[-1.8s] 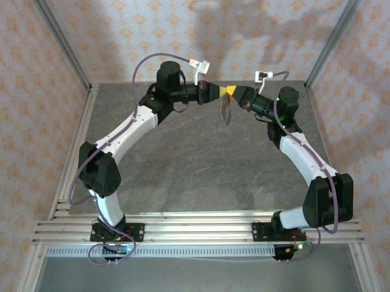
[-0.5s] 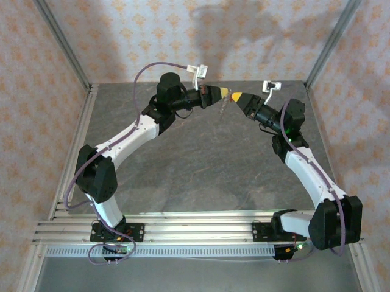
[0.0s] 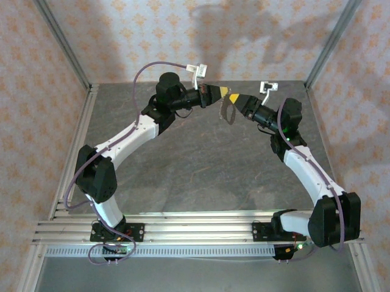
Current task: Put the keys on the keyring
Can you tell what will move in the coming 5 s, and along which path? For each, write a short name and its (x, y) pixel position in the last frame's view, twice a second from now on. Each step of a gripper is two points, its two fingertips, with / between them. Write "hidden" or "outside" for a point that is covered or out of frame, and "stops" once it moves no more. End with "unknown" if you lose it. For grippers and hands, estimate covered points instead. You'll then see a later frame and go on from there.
metal loop with keyrings: (228, 109) (216, 104) (219, 102) (221, 109) (218, 106) (225, 108) stops
red-headed key: (232, 100) (224, 99) (221, 101) (229, 102) (226, 100) (228, 101) stops
robot's left gripper: (226, 89)/(226, 89) (226, 89)/(226, 89) (226, 88)/(226, 88) (226, 89)/(226, 89) (223, 87)/(223, 87) (225, 87)/(225, 87) (225, 86)/(225, 86) (226, 86)/(226, 86) (225, 86)/(225, 86) (219, 86)/(224, 87) (213, 76)/(218, 79)
robot's right gripper: (231, 97)/(233, 99) (229, 100)/(229, 100) (226, 102)/(226, 102) (227, 112)/(229, 112) (245, 105)/(248, 106) (239, 86)/(240, 89) (232, 86)/(232, 88) stops

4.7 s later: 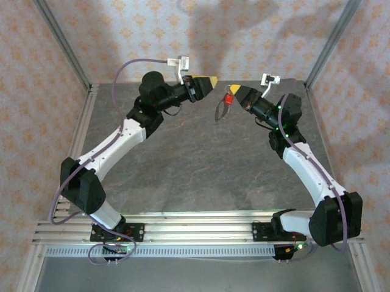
robot's left gripper: (210, 77)/(216, 79) (216, 83)/(220, 85) (223, 90)/(225, 91) (227, 92)/(229, 93) (227, 91)/(227, 91) (226, 92)/(226, 92) (226, 88)/(226, 88) (228, 90)/(228, 90) (229, 90)/(229, 90) stops
robot's right gripper: (232, 87)/(232, 87) (230, 90)/(230, 90) (230, 90)/(230, 90) (230, 90)/(230, 90) (230, 91)/(230, 91) (236, 90)/(237, 91) (245, 98)/(248, 100) (239, 104)/(241, 104) (232, 109)/(236, 108) (231, 105)/(234, 105) (232, 104)/(234, 103)

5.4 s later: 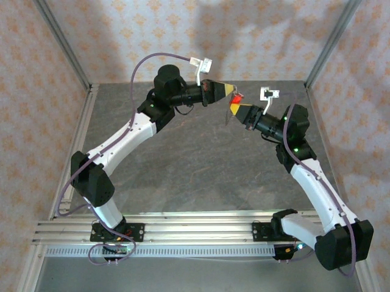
metal loop with keyrings: (230, 109) (222, 110) (226, 111) (230, 112) (224, 111) (222, 109) (224, 110) (226, 110) (228, 111) (229, 111) (223, 107)
red-headed key: (237, 99) (229, 105) (231, 104) (233, 103) (230, 102) (226, 102) (229, 102) (231, 101) (233, 101) (234, 100) (230, 101)
robot's right gripper: (232, 106)/(232, 106) (223, 113)/(223, 113) (228, 120)/(231, 119) (244, 108)/(246, 109) (238, 95)/(239, 96) (226, 104)/(228, 104) (244, 110)/(245, 111) (246, 96)/(250, 98) (236, 96)/(239, 96) (233, 94)/(235, 94) (234, 95)/(234, 95)

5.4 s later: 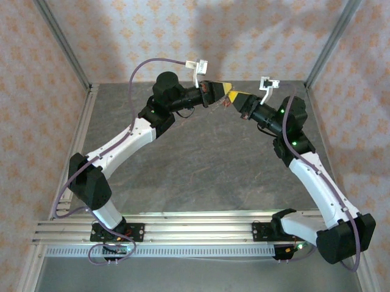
metal loop with keyrings: (218, 103) (229, 110) (228, 110) (229, 109) (229, 110) (229, 110) stops
red-headed key: (227, 102) (238, 102) (236, 104) stops
robot's right gripper: (230, 94)/(230, 94) (240, 92)/(244, 92) (246, 84)/(248, 85) (241, 84)/(242, 84) (240, 85)/(241, 86) (242, 86)/(243, 87) (241, 85)/(242, 86) (239, 88)/(239, 88) (238, 93)/(239, 93) stops

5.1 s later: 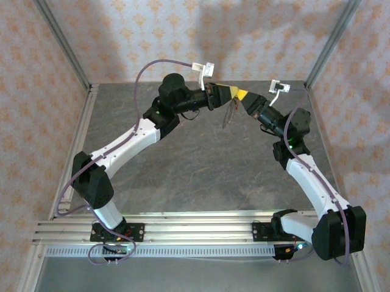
metal loop with keyrings: (230, 113) (226, 114) (224, 116) (222, 116) (222, 116) (222, 117) (226, 114) (233, 113) stops
red-headed key: (236, 105) (231, 107) (227, 108) (226, 109) (226, 109) (227, 109) (231, 106) (236, 102) (237, 104) stops
robot's left gripper: (234, 88)/(236, 89) (214, 79)/(220, 81) (212, 82)/(216, 85) (217, 93)/(219, 95) (223, 97)/(224, 98) (224, 97)/(224, 97) (226, 95)/(226, 95) (232, 89)/(232, 89) stops
robot's right gripper: (238, 92)/(238, 92) (234, 95)/(234, 95) (226, 99)/(226, 99) (225, 98)/(225, 98) (225, 98)/(225, 98) (226, 98)/(226, 98) (244, 96)/(248, 97) (244, 105)/(249, 106) (245, 101)/(249, 101) (239, 94)/(241, 94) (237, 97)/(237, 97)

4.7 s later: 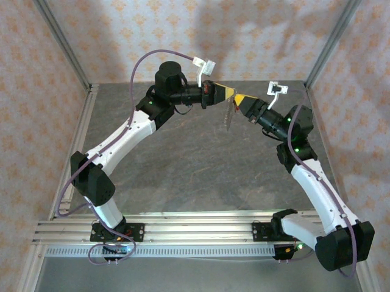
metal loop with keyrings: (230, 113) (230, 113) (230, 113) (231, 114) (228, 112) (229, 112) (223, 111) (227, 106) (227, 104) (221, 104) (224, 105)
red-headed key: (236, 106) (235, 106) (235, 106) (235, 106) (234, 105) (234, 104) (229, 105) (229, 98) (230, 95) stops
robot's left gripper: (232, 91)/(232, 91) (233, 91)/(233, 91) (233, 91)/(233, 91) (233, 90)/(233, 90) (233, 90)/(233, 90) (232, 89)/(232, 89) (229, 88)/(229, 88) (224, 84)/(224, 84) (225, 79)/(225, 79) stops
robot's right gripper: (237, 96)/(238, 96) (237, 98)/(237, 98) (231, 101)/(233, 100) (248, 100)/(252, 100) (245, 93)/(247, 94) (232, 98)/(233, 98) (250, 95)/(252, 97) (241, 81)/(243, 83) (233, 79)/(234, 80) (230, 79)/(231, 80) (230, 79)/(230, 79)

